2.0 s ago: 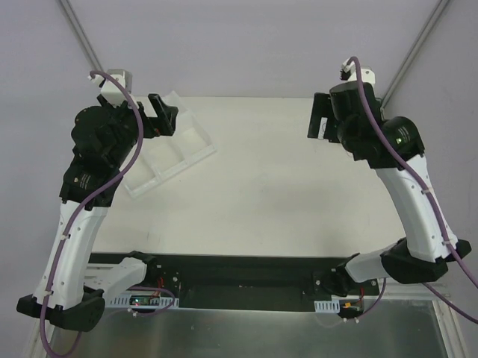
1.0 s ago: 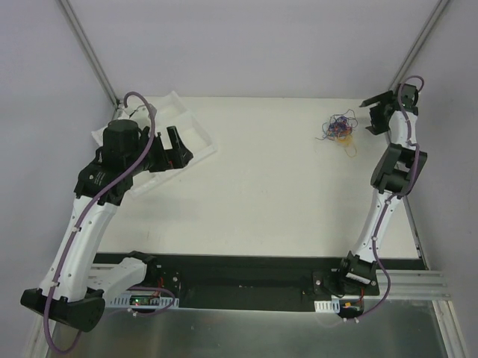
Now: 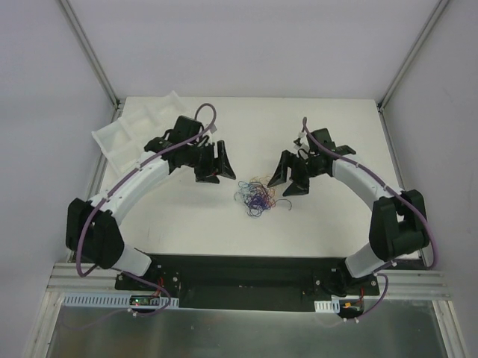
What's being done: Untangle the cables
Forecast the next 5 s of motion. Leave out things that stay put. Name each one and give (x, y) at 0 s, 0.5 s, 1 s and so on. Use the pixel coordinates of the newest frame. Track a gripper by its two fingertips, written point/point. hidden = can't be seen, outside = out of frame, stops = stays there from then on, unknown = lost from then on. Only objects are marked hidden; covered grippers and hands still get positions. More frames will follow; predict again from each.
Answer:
tangled bundle of coloured cables: (258, 196) (258, 196) (258, 196) (256, 197) (252, 195) (281, 190) (281, 193) (281, 196) (281, 198) (284, 197) (285, 197)
thin black cable: (257, 195) (257, 195) (257, 195) (255, 192) (260, 178) (271, 144) (267, 146) (263, 149) (260, 143) (246, 110) (177, 141)
thin white cable: (252, 196) (252, 196) (252, 196) (251, 197) (245, 195) (275, 193) (273, 196) (270, 199) (268, 200) (266, 199) (265, 198)
thin white cable: (252, 196) (252, 196) (252, 196) (251, 197) (247, 195) (277, 193) (275, 196) (272, 199) stops
robot's left gripper: (221, 181)/(235, 177) (244, 185)/(253, 184) (255, 189)/(257, 189) (259, 183)/(260, 183) (279, 134)/(279, 134) (255, 64)/(255, 65) (259, 77)/(259, 77) (260, 86)/(261, 86) (264, 84)/(264, 84) (201, 39)/(202, 40) (204, 84)/(205, 84)
robot's right gripper: (268, 186)/(283, 194) (278, 203)/(288, 207) (275, 201)/(285, 205) (256, 194)/(269, 202) (258, 199)/(268, 204) (287, 195)/(297, 201) (300, 182)/(322, 187) (271, 183)/(287, 191) (257, 181)/(270, 187) (299, 181)/(307, 184) (311, 178)/(324, 182)

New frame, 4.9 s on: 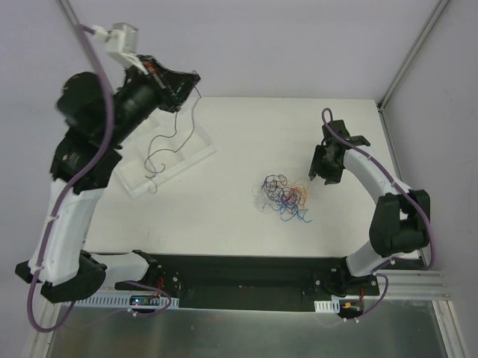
thin black cable: (170, 142) (222, 133) (214, 114) (199, 104) (187, 95) (182, 92) (177, 88) (174, 92) (169, 94) (167, 99) (182, 117)
robot's left gripper: (197, 73)/(198, 73) (199, 98)/(200, 97) (198, 72)/(199, 72) (186, 48)/(187, 48) (174, 46)/(175, 45) (170, 41)/(171, 41) (161, 27)/(162, 27) (160, 38)/(161, 38) (153, 42)/(154, 42) (152, 41)/(153, 41) (180, 71)/(181, 71)
robot's right gripper: (312, 179)/(325, 183) (308, 192)/(321, 196) (307, 189)/(320, 193) (308, 188)/(321, 191) (309, 187)/(322, 190) (308, 187)/(321, 191) (306, 191)/(319, 194) stops

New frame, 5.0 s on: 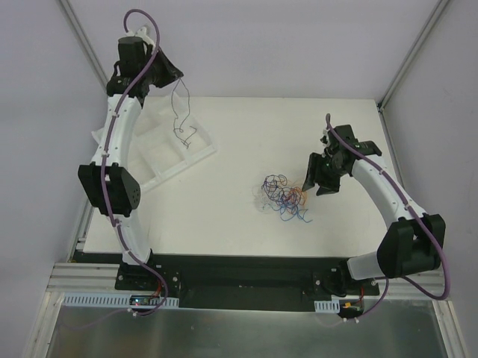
tangled bundle of coloured cables: (285, 197) (285, 197) (285, 197) (285, 197) (285, 197) (285, 197) (285, 197) (287, 197) (305, 186) (312, 184) (315, 183)
thin black cable: (183, 119) (188, 131) (191, 138) stops
thin white cable: (265, 198) (265, 198) (265, 198) (265, 198) (265, 198) (265, 198) (265, 198) (268, 190) (262, 144) (255, 146) (253, 169)
thin white cable: (269, 200) (269, 200) (269, 200) (269, 200) (269, 200) (269, 200) (269, 200) (271, 197) (286, 191) (290, 189) (289, 188)
robot's left gripper: (181, 73)/(182, 73) (191, 117)/(191, 117) (196, 131)/(196, 130) (177, 126)/(193, 118) (256, 174)/(264, 173) (257, 188)/(264, 188) (261, 197)/(262, 197) (268, 180)/(268, 180) (226, 61)/(227, 62) (175, 41)/(176, 42) (65, 48)/(67, 48)
robot's right gripper: (303, 190)/(317, 193) (303, 186)/(316, 189) (302, 184)/(316, 188) (297, 187)/(311, 190) (281, 199)/(290, 203) (278, 200)/(288, 204) (277, 201)/(287, 205) (264, 197)/(274, 202) (291, 193)/(299, 198) (300, 189)/(313, 194) (301, 182)/(323, 188)

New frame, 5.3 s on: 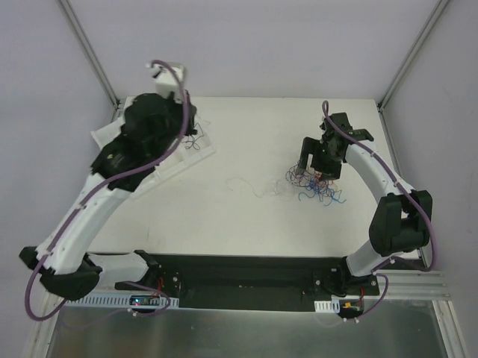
thin white cable: (252, 184) (251, 197) (254, 198) (257, 199) (259, 198) (257, 191) (243, 177) (219, 189) (222, 203) stops
robot's left gripper: (193, 107)/(194, 107) (241, 169)/(242, 170) (261, 177)/(262, 177) (267, 182)/(270, 182) (269, 184)/(278, 183) (271, 184)/(272, 184) (236, 141)/(237, 141) (229, 165)/(230, 165) (228, 194)/(236, 196) (215, 193)/(238, 199) (225, 199)/(229, 201)
robot's right gripper: (297, 173)/(318, 179) (285, 183)/(293, 187) (280, 185)/(289, 190) (283, 184)/(288, 187) (284, 185)/(288, 188) (286, 187)/(290, 189) (306, 194)/(312, 196) (303, 182)/(313, 185) (301, 190)/(311, 193) stops

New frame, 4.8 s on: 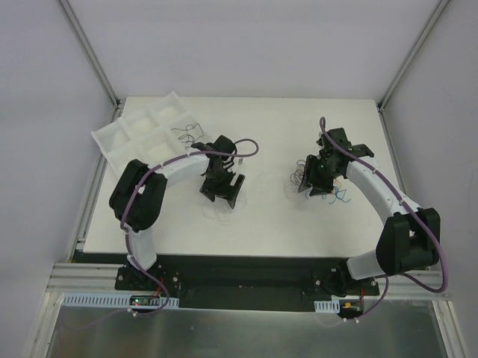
thin white cable: (223, 206) (215, 193) (165, 153) stops
robot's left gripper: (216, 201)/(233, 207) (220, 182)/(221, 182) (171, 138)/(172, 138) (167, 148)/(167, 148) (162, 150)/(163, 149) (154, 150)/(171, 143) (193, 175)/(213, 168) (208, 189)/(227, 188) (212, 194)/(227, 196) (267, 187)/(279, 190) (284, 199)/(287, 199)
robot's right gripper: (300, 190)/(310, 194) (300, 192)/(310, 195) (300, 176)/(310, 179) (305, 172)/(317, 176) (306, 165)/(317, 169) (307, 170)/(318, 173) (305, 178)/(315, 182) (294, 180)/(302, 183) (255, 186)/(267, 190) (308, 186)/(320, 192) (311, 183)/(322, 188)

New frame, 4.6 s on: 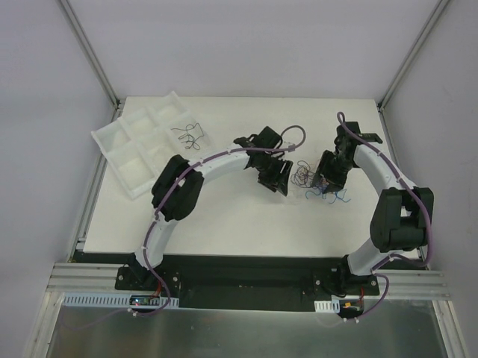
tangled bundle of coloured cables: (318, 181) (318, 181) (319, 179) (324, 170) (329, 160) stops
thin white cable: (292, 191) (290, 192) (280, 189) (221, 171) (155, 157) (220, 186) (240, 207) (240, 212) stops
robot's left gripper: (277, 191)/(287, 194) (284, 199)/(284, 199) (272, 201)/(273, 201) (208, 171)/(208, 172) (146, 125)/(147, 125) (230, 167)/(230, 168) (241, 196)/(241, 197) (238, 202)/(239, 202) stops
robot's right gripper: (312, 186)/(323, 192) (306, 185)/(318, 190) (294, 193)/(306, 196) (304, 171)/(316, 173) (308, 167)/(321, 169) (302, 168)/(318, 171) (270, 185)/(285, 189) (249, 180)/(261, 187) (239, 187)/(247, 196) (235, 194)/(242, 202) (235, 192)/(242, 202)

